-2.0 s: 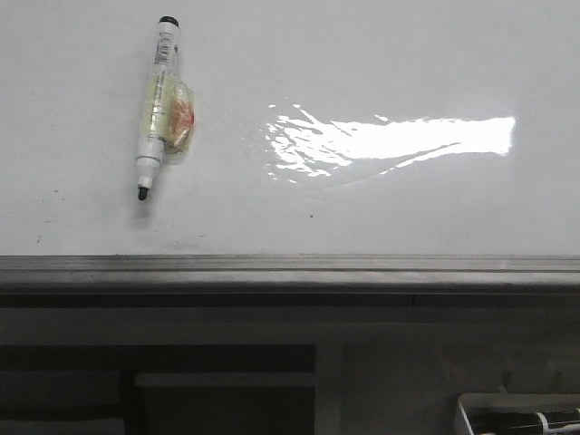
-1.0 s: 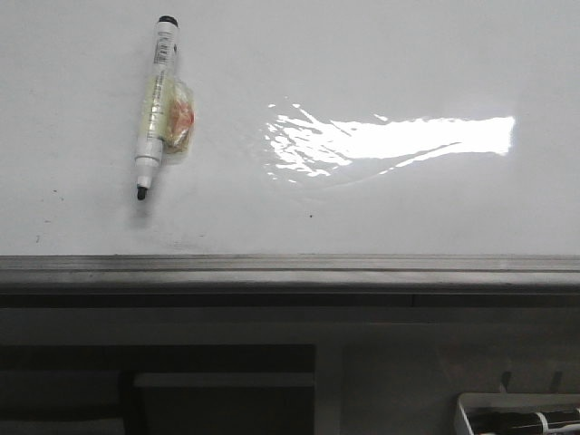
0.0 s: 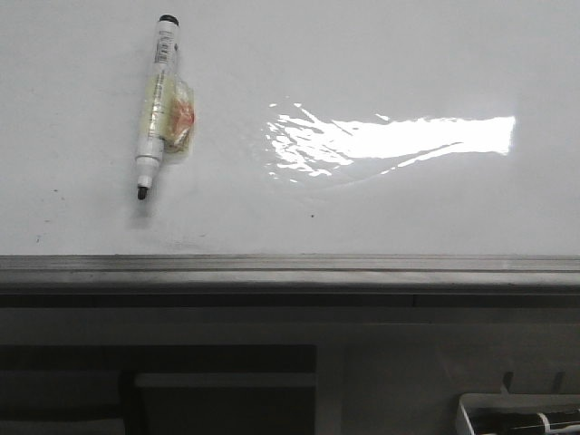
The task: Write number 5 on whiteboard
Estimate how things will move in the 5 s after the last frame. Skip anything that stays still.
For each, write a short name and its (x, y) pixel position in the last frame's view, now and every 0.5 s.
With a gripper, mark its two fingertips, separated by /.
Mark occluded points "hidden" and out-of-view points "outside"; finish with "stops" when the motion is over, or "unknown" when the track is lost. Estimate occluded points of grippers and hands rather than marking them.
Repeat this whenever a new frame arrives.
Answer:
white marker with taped red magnet: (160, 111) (160, 111) (160, 111) (160, 111) (181, 140) (249, 185) (303, 189) (301, 191) (306, 180) (339, 119) (372, 59)
robot's left gripper: outside outside outside/(26, 77) (150, 137)/(190, 125) (189, 162)/(201, 159) (265, 275)/(270, 295) (313, 239)/(319, 261) (314, 231)/(319, 253) (312, 237)/(317, 259) (276, 39)/(340, 116) outside
robot's right gripper: outside outside outside outside outside outside outside/(565, 210) (353, 327)/(374, 249) (349, 327)/(355, 300) (416, 259)/(416, 237) (501, 141)/(502, 131)

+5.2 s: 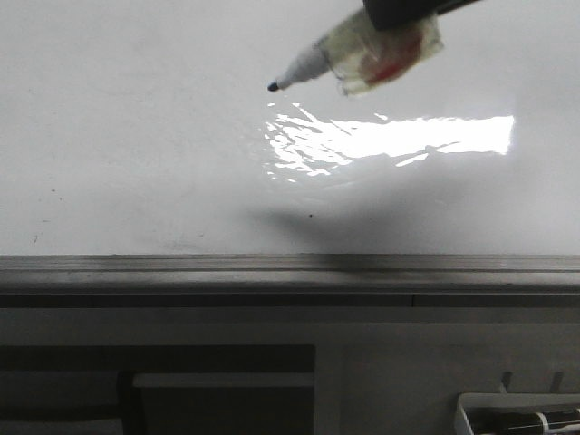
white marker with taped red magnet: (385, 34) (366, 28) (387, 55) (377, 94) (379, 135) (370, 174) (370, 122) (371, 18) (370, 45) (385, 77) (383, 79)
robot's right gripper: (441, 90)/(449, 86) (413, 74)/(424, 73) (421, 94)/(433, 93) (407, 148)/(418, 147) (420, 186)/(431, 184) (446, 235)/(458, 232) (380, 237)/(392, 233) (407, 56)/(419, 56) (416, 88)/(428, 87) (410, 125)/(422, 123) (409, 126)/(421, 125)

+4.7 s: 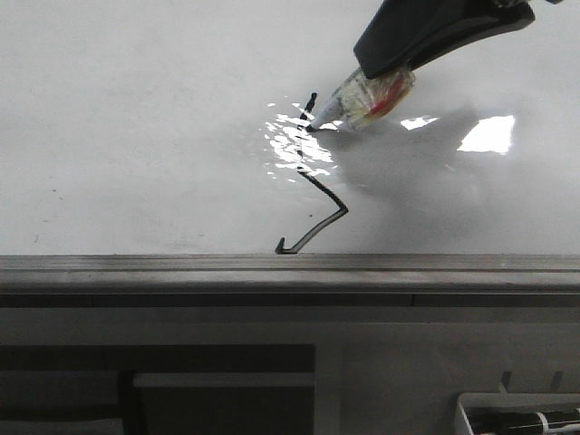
white marker with taped red magnet: (383, 79) (383, 79) (383, 79) (393, 80) (434, 84) (435, 74) (353, 40) (289, 14) (262, 14) (248, 48) (232, 71)
robot's left gripper: outside outside outside outside outside outside outside (250, 14)/(277, 31) (267, 58)/(292, 78) (287, 141)/(304, 163) (286, 168)/(293, 181)
robot's right gripper: (409, 127)/(421, 125) (409, 126)/(421, 125) (408, 126)/(420, 124) (409, 125)/(421, 124) (475, 137)/(486, 137) (493, 95)/(504, 94) (492, 68)/(489, 60) (339, 82)/(338, 62) (334, 74)/(334, 54) (312, 162)/(312, 137) (298, 178)/(301, 152)

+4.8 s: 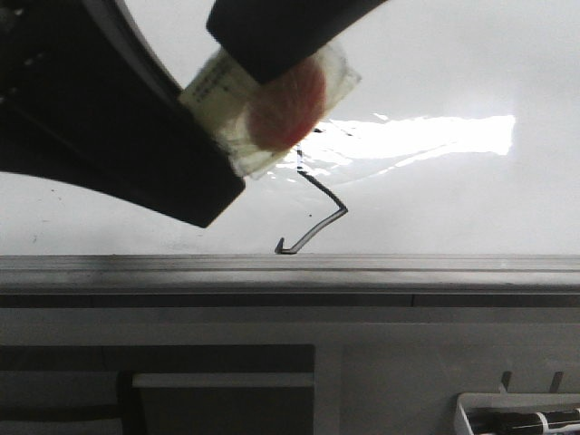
white marker with taped red magnet: (239, 76) (221, 63) (203, 51) (199, 57) (200, 62) (200, 61) (212, 74) (206, 106) (204, 113) stops
robot's left gripper: (288, 160)/(296, 174) (298, 140)/(308, 148) (249, 76)/(262, 73) (242, 124)/(254, 122) (242, 127)/(254, 125) (242, 128)/(254, 125) (235, 129)/(253, 124) (224, 134)/(271, 120) (215, 121)/(284, 97) outside outside
robot's right gripper: (306, 171)/(308, 145) (308, 126)/(320, 64) outside stops

